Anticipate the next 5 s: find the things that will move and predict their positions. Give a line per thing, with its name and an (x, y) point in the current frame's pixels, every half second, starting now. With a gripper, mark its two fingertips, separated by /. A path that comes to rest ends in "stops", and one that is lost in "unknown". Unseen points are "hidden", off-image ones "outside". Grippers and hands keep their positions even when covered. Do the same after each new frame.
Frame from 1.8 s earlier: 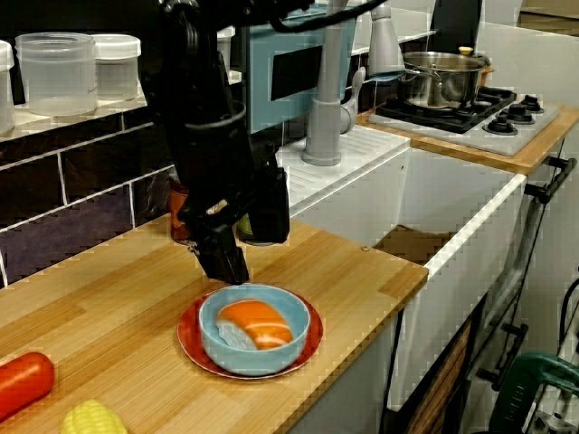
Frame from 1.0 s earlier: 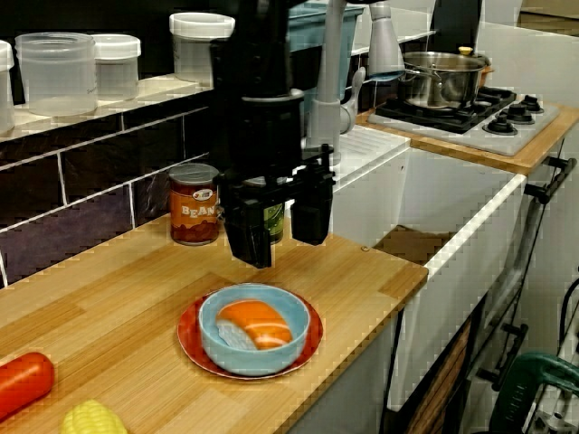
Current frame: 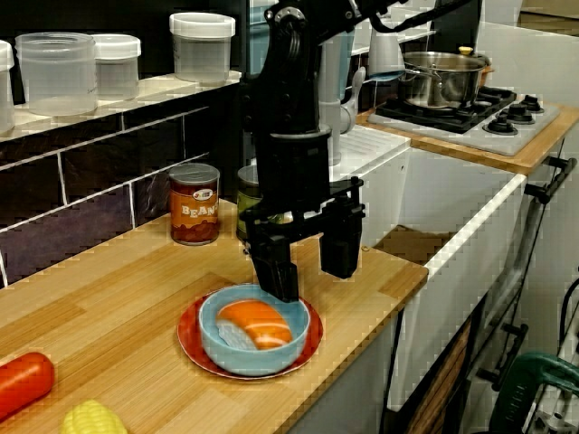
light blue bowl: (254, 329) (254, 329) (253, 327) (250, 322) (247, 317) (244, 310) (239, 302) (235, 294) (232, 286) (229, 279) (235, 268)
toy salmon sushi: (253, 326) (253, 326) (251, 324) (247, 319) (242, 314) (238, 307) (234, 300) (230, 292) (227, 285) (224, 278) (230, 267)
red plate: (250, 332) (250, 332) (247, 332) (239, 334) (232, 335) (227, 333) (225, 329) (222, 325) (220, 323) (220, 324) (226, 314)
black robot gripper: (283, 298)/(337, 274) (279, 303)/(332, 278) (276, 307)/(323, 284) (275, 309)/(308, 292) (274, 312)/(292, 300) (272, 307)/(284, 298) (269, 297)/(281, 288) (267, 288)/(279, 278) (264, 278)/(276, 269) (262, 269)/(274, 260) (268, 259)/(281, 250)

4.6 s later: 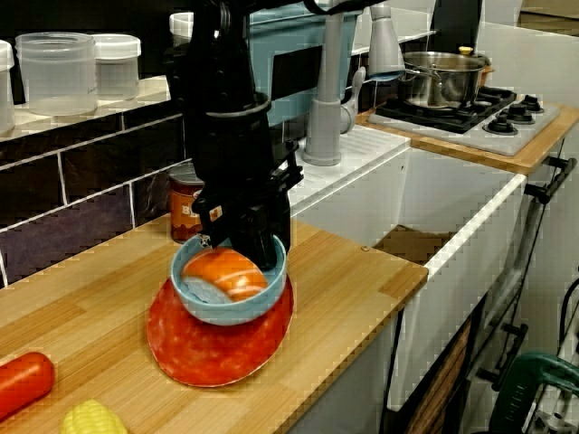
light blue bowl: (229, 278) (237, 266) (245, 254) (258, 251) (277, 246) (304, 236) (282, 239) (247, 245) (213, 275) (179, 310) (171, 330)
toy salmon sushi: (223, 277) (232, 264) (241, 252) (254, 249) (272, 244) (298, 234) (275, 237) (240, 243) (206, 274) (174, 312) (167, 329)
red plate: (220, 324) (228, 311) (235, 299) (250, 295) (268, 288) (292, 276) (269, 280) (233, 289) (200, 313) (168, 341) (156, 356)
black robot gripper: (261, 268)/(274, 259) (270, 257)/(283, 248) (279, 247)/(291, 237) (291, 244)/(303, 234) (308, 241)/(321, 231) (335, 236)/(348, 226) (313, 238)/(327, 228) (279, 242)/(293, 232) (246, 266)/(261, 255) (213, 296)/(230, 284) (196, 309)/(231, 283)

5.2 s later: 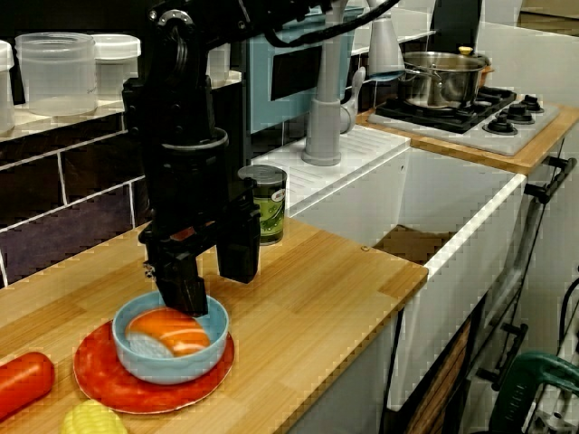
light blue bowl: (171, 336) (181, 336) (191, 335) (193, 336) (190, 340) (188, 343) (190, 342) (193, 341) (196, 340) (201, 323) (208, 296)
toy salmon sushi: (167, 335) (177, 334) (186, 334) (188, 335) (184, 338) (181, 341) (183, 340) (186, 339) (190, 337) (196, 321) (204, 294)
red plate: (154, 361) (162, 360) (170, 359) (173, 361) (172, 363) (171, 366) (173, 365) (175, 363) stops
black robot gripper: (191, 313)/(235, 279) (206, 315)/(239, 290) (221, 317)/(243, 300) (224, 320)/(245, 302) (218, 323)/(246, 298) (212, 327)/(247, 295) (215, 327)/(246, 299) (221, 326)/(244, 306) (227, 326)/(242, 312) (234, 308)/(246, 297) (242, 278)/(254, 268)

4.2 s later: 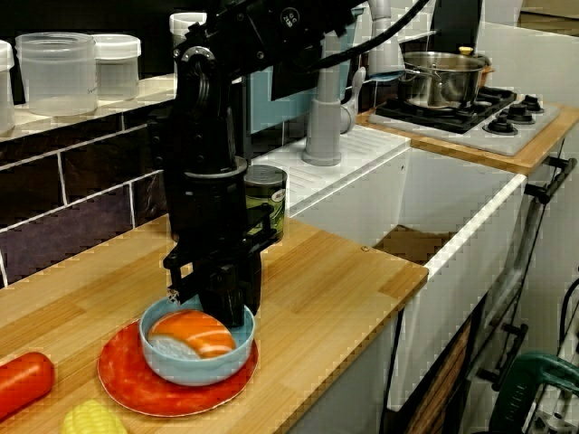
light blue bowl: (197, 339) (204, 312) (211, 285) (242, 269) (290, 260) (313, 279) (326, 292) stops
toy salmon sushi: (191, 336) (199, 310) (207, 284) (239, 268) (286, 259) (309, 278) (322, 289) stops
black robot gripper: (229, 325)/(242, 315) (237, 296)/(249, 286) (245, 266)/(257, 257) (275, 251)/(287, 242) (321, 246)/(333, 238) (342, 266)/(353, 258) (346, 276)/(363, 262) (325, 269)/(361, 242) (302, 290)/(343, 256) (278, 318)/(322, 278) (261, 344)/(305, 300)

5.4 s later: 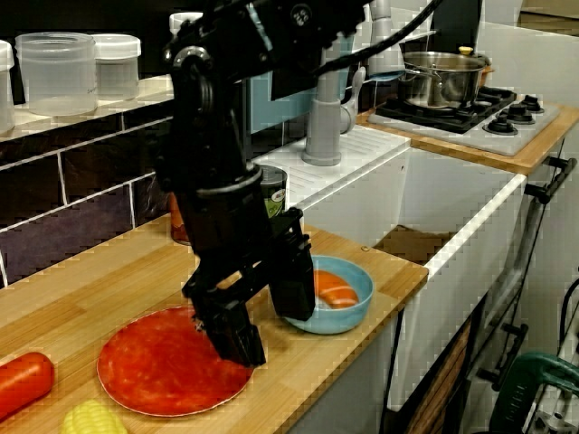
light blue bowl: (324, 296) (324, 296) (324, 296) (332, 286) (347, 269) (360, 254) (368, 244) hidden hidden hidden hidden
toy salmon sushi: (320, 290) (320, 290) (320, 290) (328, 280) (341, 264) (353, 248) (361, 238) (371, 238) (382, 246) (392, 251) hidden
black robot gripper: (248, 363)/(293, 317) (262, 360)/(293, 331) (277, 357)/(293, 344) (293, 343)/(304, 335) (312, 320)/(321, 313) (327, 299)/(336, 292) (328, 284)/(337, 277) (330, 275)/(339, 269) (333, 270)/(341, 264) (336, 266)/(344, 260) (339, 263)/(348, 257)

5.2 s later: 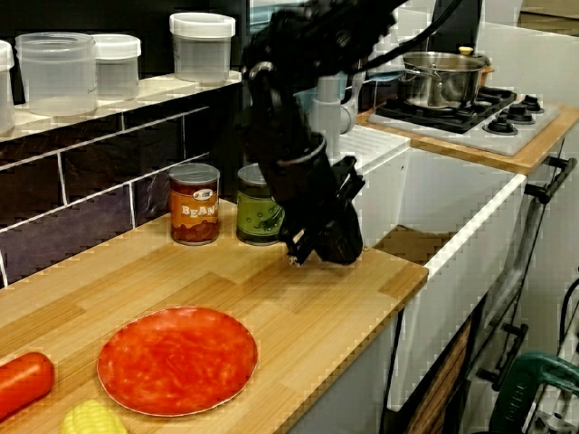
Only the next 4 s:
black robot gripper: (341, 262)/(349, 256) (335, 274)/(344, 266) (328, 287)/(339, 276) (309, 311)/(330, 283) (290, 336)/(320, 290) (279, 341)/(313, 290) (272, 331)/(307, 284) (277, 327)/(312, 282) (282, 323)/(316, 280)

